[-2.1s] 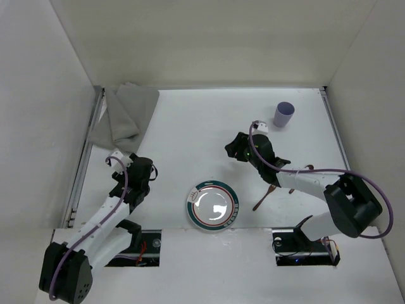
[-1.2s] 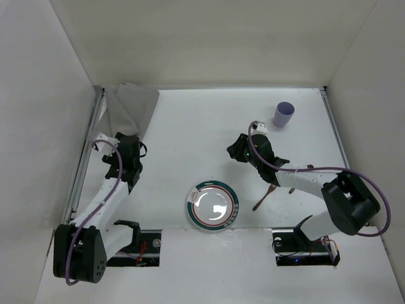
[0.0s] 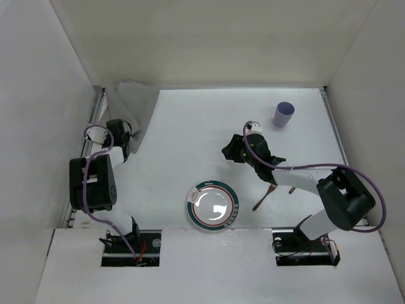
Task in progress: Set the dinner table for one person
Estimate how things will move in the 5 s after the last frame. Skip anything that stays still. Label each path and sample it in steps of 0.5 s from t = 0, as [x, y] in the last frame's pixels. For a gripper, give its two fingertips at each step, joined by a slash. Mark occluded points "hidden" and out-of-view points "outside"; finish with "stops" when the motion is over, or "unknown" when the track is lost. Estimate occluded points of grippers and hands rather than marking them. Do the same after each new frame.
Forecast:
grey cloth placemat: [127, 117] [151, 118] [169, 120] [173, 121] [173, 121] [179, 122] [197, 129] [204, 133] [202, 134] [203, 135] [207, 136]
robot's left gripper: [122, 138]/[123, 135] [165, 140]/[166, 137] [178, 150]/[184, 143] [157, 155]/[163, 145] [154, 154]/[160, 144] [158, 147]/[159, 146] [160, 152]/[161, 150] [155, 163]/[157, 159] [146, 168]/[155, 159] [152, 166]/[154, 164] [157, 168]/[159, 167]
robot's right gripper: [223, 150]/[231, 151] [222, 150]/[232, 151] [204, 134]/[215, 135] [192, 134]/[203, 136] [193, 132]/[197, 133] [212, 128]/[212, 128] [250, 163]/[250, 163] [256, 159]/[261, 162] [248, 161]/[259, 165] [254, 159]/[254, 159] [261, 158]/[261, 158]

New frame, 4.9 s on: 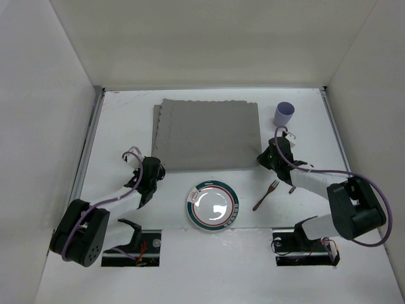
green-rimmed white plate: [213, 205] [213, 205] [213, 205] [213, 205] [213, 205] [203, 201] [205, 130] [204, 130] [206, 134] stops
robot's left gripper: [156, 168]/[158, 166] [156, 170]/[159, 168] [151, 167]/[157, 161] [154, 163]/[161, 156] [155, 159]/[162, 153] [148, 158]/[155, 150] [146, 162]/[153, 154] [149, 161]/[155, 153] stops
robot's right gripper: [259, 157]/[259, 157] [262, 158]/[265, 160] [247, 156]/[255, 158] [234, 187]/[242, 187] [230, 197]/[234, 197] [222, 192]/[222, 192] [223, 129]/[223, 129] [222, 131]/[222, 131] [224, 141]/[226, 142] [226, 138]/[231, 140] [296, 103]/[304, 109]

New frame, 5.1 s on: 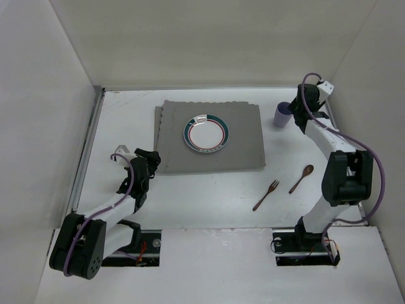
purple cup: [283, 114] [283, 114] [278, 109] [250, 101] [245, 107] stops
robot's left gripper: [150, 160]/[156, 152] [150, 160]/[156, 153] [150, 160]/[156, 153] [150, 160]/[156, 153] [150, 161]/[157, 154] [150, 162]/[157, 154] [158, 160]/[164, 155] [235, 172]/[244, 178] [262, 184]/[270, 193] [260, 192]/[265, 199] [262, 197]/[264, 200]
robot's right gripper: [296, 106]/[305, 112] [291, 114]/[294, 116] [293, 108]/[293, 108] [260, 101]/[260, 101] [255, 105]/[255, 105] [252, 103]/[259, 105] [269, 111]/[269, 111] [271, 130]/[277, 133] [275, 137]/[281, 140] [287, 132]/[291, 135] [286, 131]/[290, 134]

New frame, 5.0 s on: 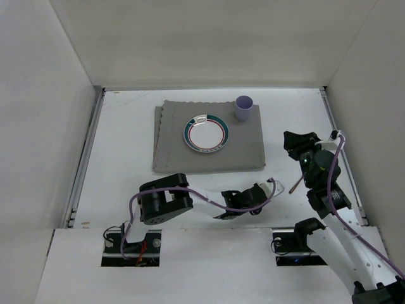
wooden spoon: [302, 179] [302, 179] [302, 179] [302, 179] [302, 179] [302, 179] [302, 179] [302, 179] hidden [299, 179] [276, 145]
robot's left gripper: [262, 197]/[264, 200] [236, 172]/[238, 174] [178, 142]/[180, 142] [174, 146]/[176, 146] [171, 145]/[176, 145] [184, 135]/[193, 135] [254, 160]/[263, 163] [294, 172]/[305, 179] [296, 177]/[304, 183] [297, 182]/[299, 184] [276, 155]/[279, 156]
robot's right gripper: [286, 131]/[290, 135] [286, 130]/[290, 133] [268, 137]/[273, 140] [268, 136]/[274, 139] [267, 136]/[273, 139] [268, 131]/[270, 132] [293, 96]/[300, 100] [299, 103]/[306, 108] [300, 107]/[308, 111] [300, 109]/[307, 113] [295, 107]/[304, 112]

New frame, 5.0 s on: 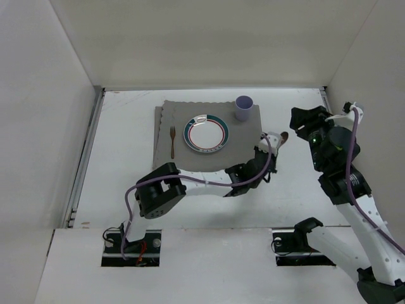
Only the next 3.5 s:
wooden spoon: [277, 146] [251, 133] hidden hidden hidden [242, 136] stops
robot's left gripper: [274, 152]/[277, 153] [250, 137]/[253, 137] [242, 137]/[244, 137] [240, 139]/[246, 138] [235, 139]/[247, 138] [184, 145]/[196, 142] [126, 173]/[135, 163] [129, 177]/[138, 166]
robot's right gripper: [294, 107]/[303, 112] [281, 132]/[289, 137] [269, 141]/[278, 146] [267, 141]/[276, 145] [268, 138]/[278, 144] [271, 147]/[273, 148] [266, 146]/[273, 150] [264, 146]/[272, 151]

